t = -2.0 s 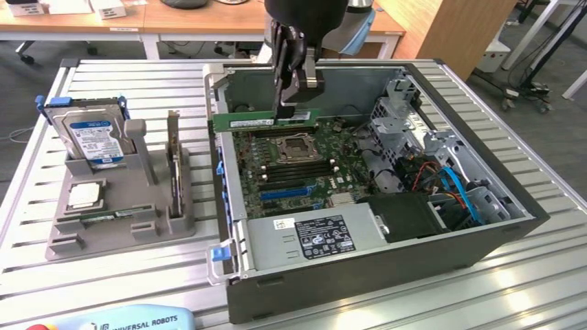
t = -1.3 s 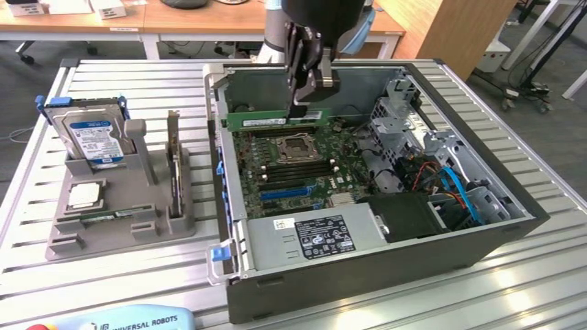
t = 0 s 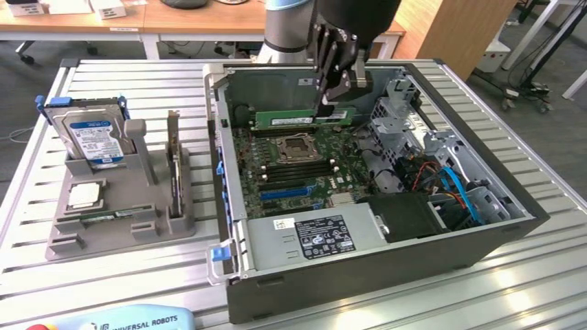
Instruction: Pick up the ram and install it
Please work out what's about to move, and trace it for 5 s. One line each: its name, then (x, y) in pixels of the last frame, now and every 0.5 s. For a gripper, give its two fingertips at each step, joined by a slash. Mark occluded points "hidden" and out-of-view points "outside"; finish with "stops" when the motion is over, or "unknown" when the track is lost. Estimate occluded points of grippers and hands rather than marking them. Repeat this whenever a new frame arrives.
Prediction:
green RAM stick: (305, 118) (316, 118) (323, 117) (323, 116) (323, 114) (323, 112) (320, 108) (317, 103) (314, 99) stops
gripper: (319, 112)/(319, 113) (330, 112)/(330, 113) (339, 111)/(340, 112) (340, 111)/(341, 112) (340, 111)/(341, 112) (338, 107)/(338, 108) (334, 101)/(335, 102) (331, 95)/(332, 96) stops

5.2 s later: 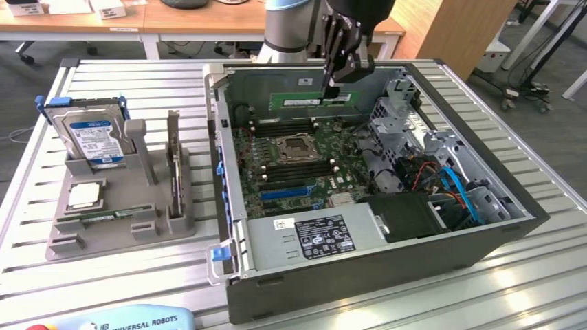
gripper: (328, 94)/(328, 95) (326, 99)/(327, 100) (325, 104)/(325, 105) (324, 106)/(325, 107) (323, 104)/(324, 105) (321, 98)/(321, 99) (319, 94)/(319, 95) (320, 94)/(320, 94) (327, 94)/(327, 94) stops

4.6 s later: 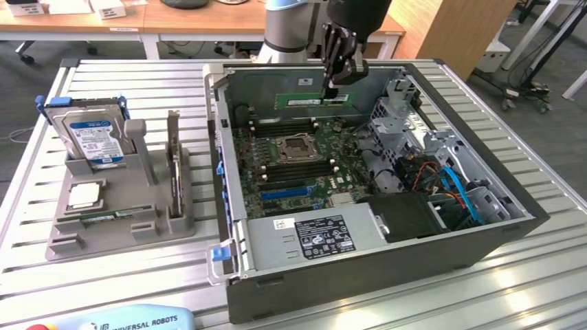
green RAM stick: (314, 101) (313, 103) (313, 104) (313, 104) (312, 106) (312, 108) (312, 110) (311, 114) (310, 118) (309, 122) (308, 125)
gripper: (327, 95)/(328, 96) (327, 98)/(327, 98) (327, 98)/(327, 99) (327, 98)/(327, 99) (327, 98)/(327, 99) (326, 100)/(326, 101) (325, 104)/(325, 105) (324, 108)/(324, 109) (323, 112)/(323, 113) (322, 117)/(322, 117) (321, 120)/(321, 121)

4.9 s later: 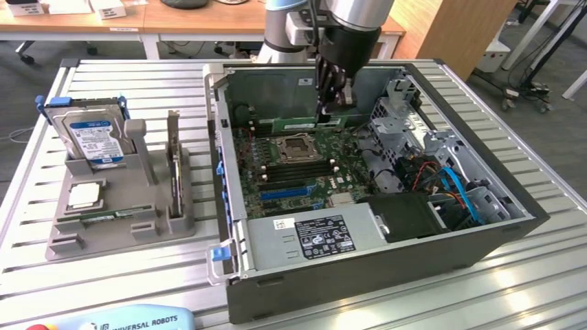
green RAM stick: (308, 125) (308, 126) (310, 128) (310, 130) (309, 133) (309, 135) (308, 137) (308, 139) (308, 141) stops
gripper: (321, 120)/(321, 120) (321, 121)/(321, 122) (321, 123)/(322, 124) (322, 125)/(323, 126) (322, 127)/(322, 127) (321, 129)/(322, 130) (321, 132)/(321, 133) (320, 134)/(320, 135) (319, 137)/(320, 137) stops

